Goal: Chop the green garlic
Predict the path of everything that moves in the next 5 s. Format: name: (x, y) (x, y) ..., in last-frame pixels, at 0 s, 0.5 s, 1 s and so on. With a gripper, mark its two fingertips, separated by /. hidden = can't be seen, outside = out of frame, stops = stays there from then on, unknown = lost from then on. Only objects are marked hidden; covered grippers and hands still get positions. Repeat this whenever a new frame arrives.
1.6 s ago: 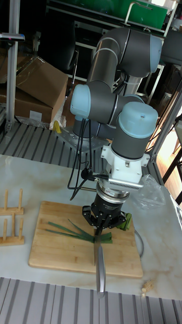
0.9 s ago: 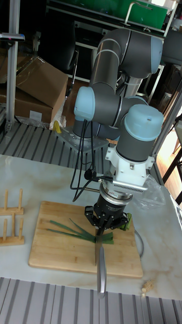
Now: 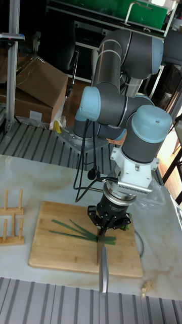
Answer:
steel kitchen knife: (102, 258) (101, 256) (99, 255) (99, 256) (99, 257) (99, 258) (98, 260) (97, 261) (96, 262) (98, 265) (98, 265)
green garlic leaves: (87, 235) (84, 234) (82, 232) (82, 232) (82, 233) (82, 233) (81, 233) (81, 233) (81, 233) (83, 236) (83, 236)
black two-finger gripper: (99, 235)/(102, 236) (97, 234)/(100, 235) (96, 233)/(98, 233) (95, 234)/(98, 234) (95, 235)/(98, 235) (95, 235)/(98, 236) (95, 236)/(97, 237) (94, 237)/(97, 238) (94, 239)/(97, 239) (96, 241)/(99, 241) (96, 241)/(99, 241)

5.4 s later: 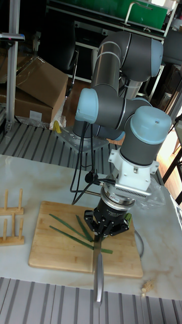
steel kitchen knife: (98, 265) (98, 266) (98, 267) (98, 266) (98, 264) (99, 259) (100, 255) (99, 255) (99, 255) (99, 255) (100, 256)
black two-finger gripper: (96, 241)/(99, 242) (96, 242)/(99, 243) (96, 243)/(98, 244) (96, 242)/(99, 243) (96, 241)/(99, 241) (97, 236)/(100, 237) (98, 232)/(100, 233) (97, 233)/(100, 233) (97, 233)/(99, 234) (97, 233)/(100, 234) (98, 234)/(101, 234)

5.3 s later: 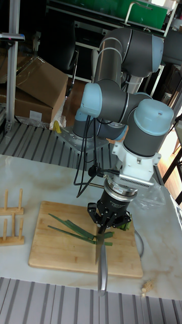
steel kitchen knife: (101, 256) (101, 256) (100, 255) (101, 254) (101, 254) (101, 253) (103, 253) (103, 253) (102, 255) (101, 257) (100, 260)
black two-finger gripper: (99, 234)/(102, 234) (99, 233)/(101, 234) (98, 233)/(101, 233) (99, 233)/(101, 233) (99, 232)/(102, 233) (100, 232)/(102, 232) (101, 231)/(103, 232) (101, 231)/(104, 232) (100, 233)/(102, 233) (98, 235)/(101, 235) (98, 237)/(100, 238)

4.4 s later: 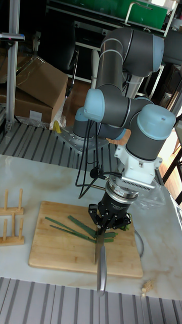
steel kitchen knife: (101, 257) (100, 259) (100, 262) (100, 264) (102, 264) (102, 262) (102, 261) (102, 259) (102, 260) (102, 263) (102, 265)
black two-finger gripper: (98, 234)/(101, 235) (98, 237)/(100, 237) (97, 239)/(100, 240) (97, 241)/(100, 242) (99, 241)/(102, 241) (100, 239)/(102, 240) (100, 238)/(103, 238) (100, 236)/(103, 237) (100, 237)/(102, 238) (100, 239)/(102, 240) (99, 242)/(102, 242)

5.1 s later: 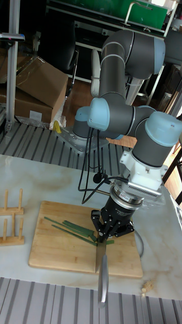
steel kitchen knife: (102, 265) (103, 266) (104, 266) (105, 265) (105, 264) (106, 261) (106, 261) (106, 262) (106, 260) (106, 258) (105, 257)
black two-finger gripper: (99, 242)/(102, 243) (100, 242)/(103, 243) (101, 243)/(104, 243) (102, 242)/(105, 243) (103, 242)/(105, 242) (104, 239)/(107, 239) (104, 239)/(106, 240) (104, 240)/(106, 240) (104, 238)/(107, 238) (104, 236)/(107, 237) (103, 235)/(106, 236)

